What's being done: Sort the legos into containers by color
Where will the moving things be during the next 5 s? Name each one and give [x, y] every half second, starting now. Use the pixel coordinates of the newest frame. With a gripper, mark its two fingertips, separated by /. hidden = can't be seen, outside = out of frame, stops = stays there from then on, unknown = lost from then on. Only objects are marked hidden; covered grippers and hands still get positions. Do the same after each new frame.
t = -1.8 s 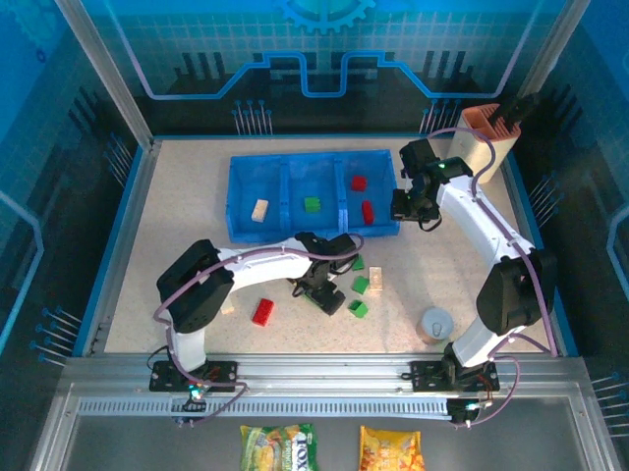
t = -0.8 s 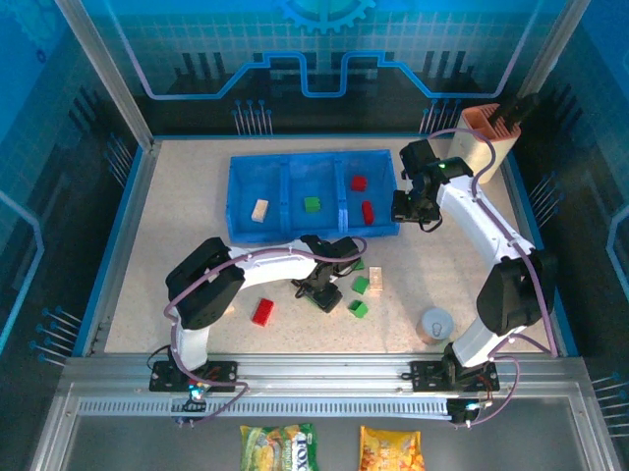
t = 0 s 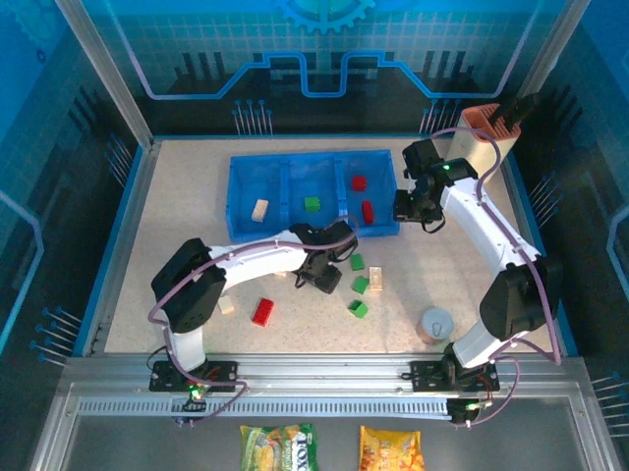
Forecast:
robot's left gripper: [308, 273]/[326, 284] [309, 225]/[331, 229] [306, 207]/[327, 207] [302, 213]/[322, 213] [300, 214]/[318, 214] [302, 212]/[322, 211] [301, 213]/[324, 211] [299, 204]/[324, 202] [283, 210]/[309, 210] [262, 221]/[289, 221] [241, 224]/[268, 221]
robot's right gripper: [400, 217]/[412, 218] [401, 222]/[413, 222] [400, 222]/[413, 223] [400, 224]/[412, 225] [398, 225]/[411, 225] [396, 225]/[408, 226] [394, 226]/[407, 227] [388, 229]/[400, 229] [377, 249]/[390, 249] [369, 268]/[386, 269] [366, 273]/[382, 275]

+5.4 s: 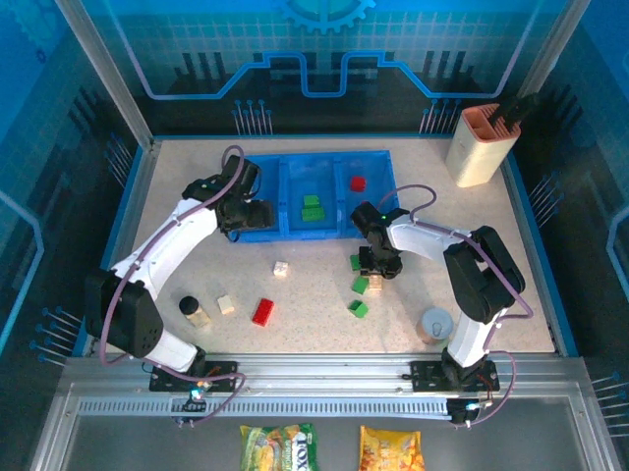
long beige lego brick: [375, 279] [347, 267] [319, 255] [298, 248] hidden hidden hidden hidden hidden hidden [270, 222]
robot's left gripper: [238, 223]/[265, 219] [231, 222]/[258, 217] [203, 229]/[229, 221] [197, 234]/[222, 226] [196, 231]/[222, 223] [196, 231]/[222, 223] [194, 233]/[219, 224] [194, 233]/[219, 224] [197, 235]/[221, 226] [215, 242]/[238, 235] [242, 271]/[267, 269]
robot's right gripper: [369, 274]/[381, 275] [367, 272]/[378, 273] [322, 251]/[333, 250] [278, 238]/[288, 236] [257, 212]/[266, 211] [255, 205]/[264, 204] [260, 212]/[271, 212] [259, 213]/[273, 212] [257, 201]/[272, 200] [275, 216]/[290, 213] [318, 228]/[333, 226]

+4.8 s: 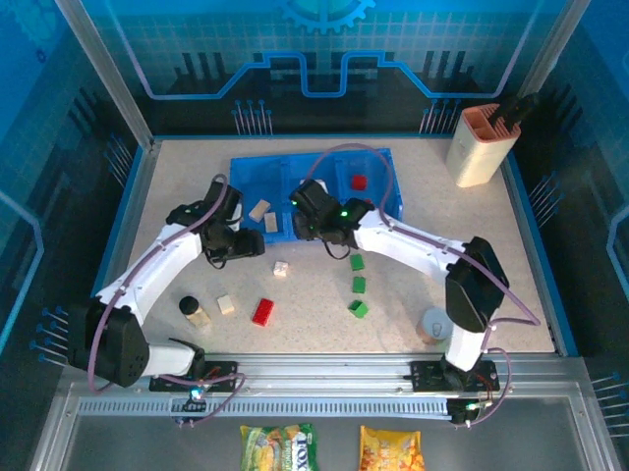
long red lego brick: [262, 312] [262, 312] [262, 312] [262, 313] [274, 296] [293, 268] [315, 265] [322, 266] [323, 266] [331, 259] [347, 239]
robot's left gripper: [234, 254]/[258, 250] [244, 299]/[269, 298] [252, 316]/[273, 319] [256, 318]/[272, 321] [261, 314]/[272, 317] [284, 274]/[293, 279] [310, 265]/[317, 273] [315, 268]/[320, 277] [315, 268]/[320, 277] [312, 263]/[322, 279] [301, 257]/[315, 273]
robot's right gripper: [301, 225]/[316, 222] [330, 230]/[345, 228] [335, 230]/[350, 229] [337, 231]/[352, 230] [338, 234]/[352, 233] [342, 239]/[355, 240] [333, 249]/[345, 254] [322, 255]/[334, 260] [314, 267]/[323, 271] [319, 264]/[326, 267] [344, 236]/[351, 238]

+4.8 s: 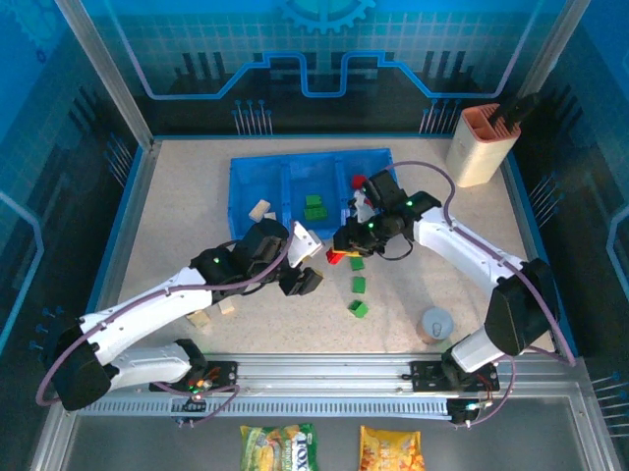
long red lego brick: [337, 253] [362, 217] [366, 201] [361, 192] [361, 192] [365, 191] [371, 191] stops
robot's left gripper: [308, 259]/[320, 276] [286, 256]/[303, 266] [278, 257]/[297, 264] [277, 260]/[296, 267] [276, 262]/[295, 268] [277, 263]/[294, 269] [277, 265]/[294, 270] [275, 259]/[294, 264] [271, 258]/[291, 262] [272, 264]/[288, 268] [273, 267]/[285, 270]
robot's right gripper: [335, 250]/[342, 252] [358, 214]/[366, 215] [357, 200]/[365, 201] [354, 189]/[362, 189] [350, 187]/[358, 188] [355, 187]/[368, 189] [362, 179]/[377, 181] [370, 181]/[386, 183] [379, 201]/[395, 203] [384, 216]/[400, 218] [384, 216]/[400, 218]

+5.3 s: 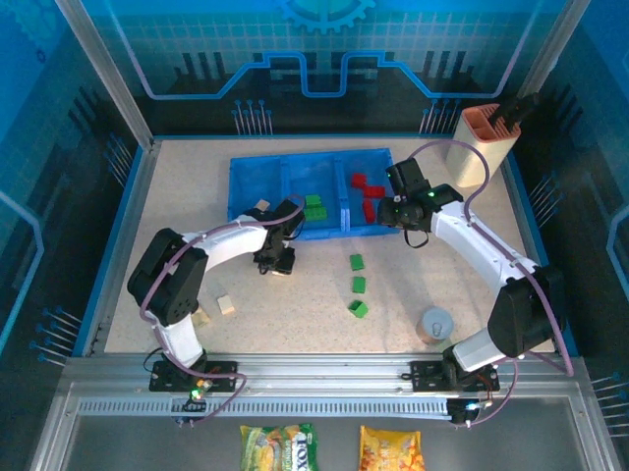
small beige lego brick: [281, 269] hidden hidden [255, 197] [258, 192] stops
robot's left gripper: [273, 267]/[284, 269] [263, 250]/[274, 252] [252, 218]/[263, 218] [250, 197]/[260, 196] [253, 193]/[262, 192] [252, 192]/[264, 190] [251, 186]/[264, 184] [242, 196]/[255, 194] [226, 207]/[241, 205] [218, 227]/[232, 224] [220, 223]/[233, 221]
robot's right gripper: [385, 217]/[400, 218] [384, 219]/[400, 220] [385, 219]/[400, 221] [386, 219]/[402, 220] [391, 221]/[407, 223] [392, 223]/[408, 225] [388, 226]/[404, 227] [375, 239]/[390, 239] [355, 248]/[369, 247] [348, 255]/[364, 254] [350, 262]/[365, 261]

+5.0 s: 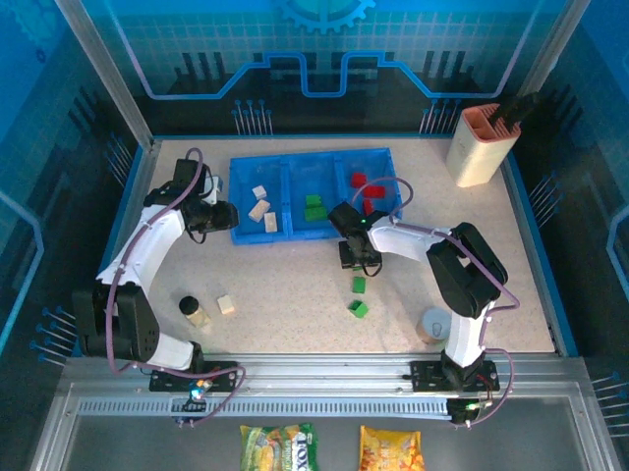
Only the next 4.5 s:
small green lego brick: [357, 262] [356, 262] [355, 263] hidden hidden hidden hidden hidden hidden [295, 206]
robot's left gripper: [220, 223]/[233, 221] [220, 223]/[233, 221] [220, 223]/[233, 221] [220, 223]/[234, 221] [220, 223]/[234, 221] [220, 223]/[234, 221] [221, 223]/[234, 221] [221, 223]/[234, 221] [220, 228]/[234, 226] [221, 263]/[236, 259]
robot's right gripper: [350, 262]/[365, 261] [352, 264]/[364, 263] [342, 260]/[353, 259] [320, 236]/[332, 235] [307, 215]/[319, 213] [300, 205]/[310, 204] [295, 199]/[306, 199] [294, 200]/[307, 200] [298, 195]/[311, 195] [306, 201]/[319, 201]

